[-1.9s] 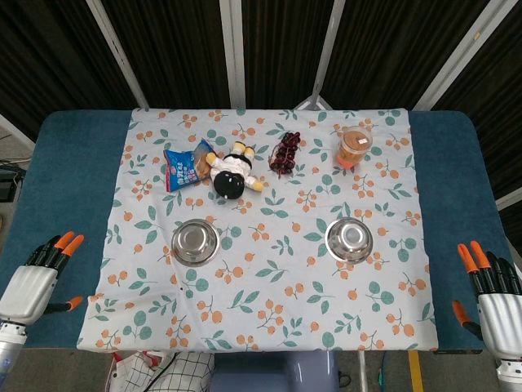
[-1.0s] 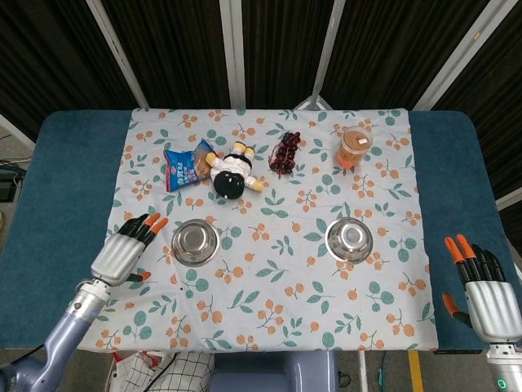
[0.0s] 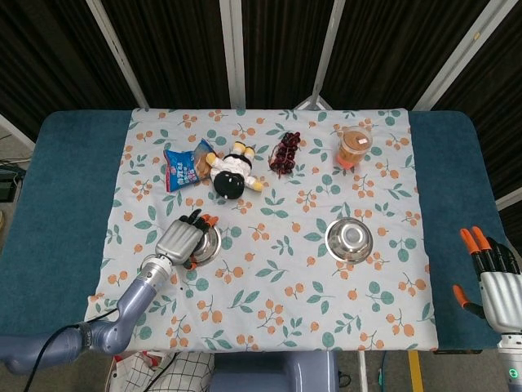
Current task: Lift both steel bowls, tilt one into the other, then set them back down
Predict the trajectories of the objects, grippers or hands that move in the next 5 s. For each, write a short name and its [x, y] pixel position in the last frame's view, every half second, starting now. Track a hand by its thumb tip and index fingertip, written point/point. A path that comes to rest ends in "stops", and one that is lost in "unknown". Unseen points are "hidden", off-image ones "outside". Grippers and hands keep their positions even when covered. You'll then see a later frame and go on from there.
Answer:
steel bowl: [197, 243] [200, 241] [191, 225] [172, 202] [159, 188] [156, 185] [153, 184] [151, 183] [152, 184] [161, 185] [183, 185]
steel bowl: [349, 240] [349, 240] [349, 240] [349, 240] [349, 240] [349, 240] [348, 240] [346, 238] [347, 239] [346, 231] [353, 201]
left robot hand: [194, 266]/[217, 218] [197, 264]/[218, 222] [192, 247]/[206, 201] [176, 226]/[184, 176] [166, 211]/[170, 161] [163, 208]/[166, 157] [160, 207]/[164, 156] [158, 206]/[161, 156] [159, 207]/[163, 157] [169, 208]/[171, 157] [193, 210]/[191, 155]
right robot hand: [455, 286]/[462, 229] [456, 285]/[464, 229] [451, 279]/[457, 224] [399, 269]/[391, 219] [368, 262]/[352, 216] [362, 259]/[345, 213] [359, 260]/[341, 214] [355, 259]/[337, 213] [356, 259]/[339, 215] [355, 250]/[343, 205] [356, 223]/[355, 175]

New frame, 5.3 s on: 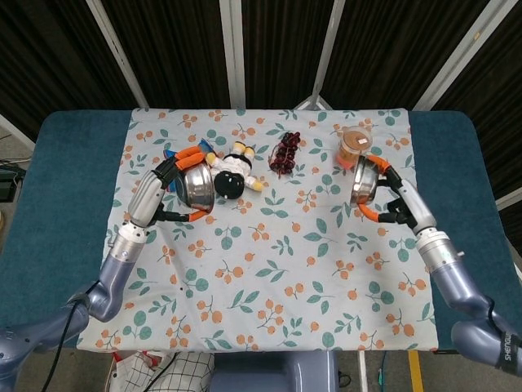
steel bowl: [196, 186] [223, 189] [231, 194] [240, 198] [250, 204] [260, 211] [269, 215] [265, 213] [256, 212] [260, 216] [273, 219]
steel bowl: [364, 180] [360, 163] [333, 184] [310, 206] [296, 217] [288, 228] [287, 233] [295, 227] [303, 219] [298, 222] [291, 232]
left robot hand: [207, 212]/[204, 155] [234, 215]/[230, 157] [241, 221]/[240, 162] [249, 224]/[250, 166] [259, 231]/[261, 173] [268, 239]/[272, 180] [275, 242]/[281, 183] [271, 241]/[278, 181] [261, 240]/[270, 180] [266, 244]/[275, 183] [278, 247]/[287, 186]
right robot hand: [360, 204]/[367, 157] [360, 183]/[368, 146] [336, 204]/[343, 166] [316, 227]/[322, 188] [303, 239]/[307, 197] [294, 250]/[300, 206] [292, 256]/[299, 211] [301, 250]/[308, 205] [310, 242]/[315, 198] [305, 245]/[310, 200] [296, 255]/[303, 208]

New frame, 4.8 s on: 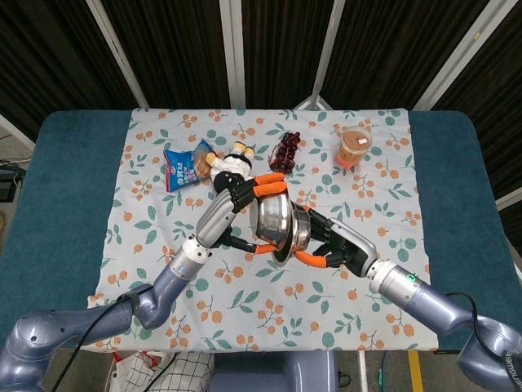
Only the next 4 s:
steel bowl: [272, 219] [275, 220] [260, 229] [241, 237] [223, 251] [211, 266] [202, 268] stops
steel bowl: [290, 230] [291, 234] [317, 210] [333, 215] [351, 236] [355, 252] [349, 259] [343, 270] [343, 273]
left robot hand: [277, 247]/[286, 185] [281, 249]/[290, 188] [263, 257]/[277, 197] [240, 264]/[260, 208] [220, 276]/[244, 228] [207, 289]/[233, 247] [198, 291]/[227, 241] [206, 292]/[230, 239] [186, 293]/[208, 234]
right robot hand: [296, 253]/[303, 207] [294, 260]/[303, 211] [321, 234]/[329, 189] [339, 237]/[334, 189] [357, 255]/[344, 213] [361, 269]/[343, 233] [365, 278]/[338, 235] [350, 295]/[330, 247] [352, 289]/[333, 238]

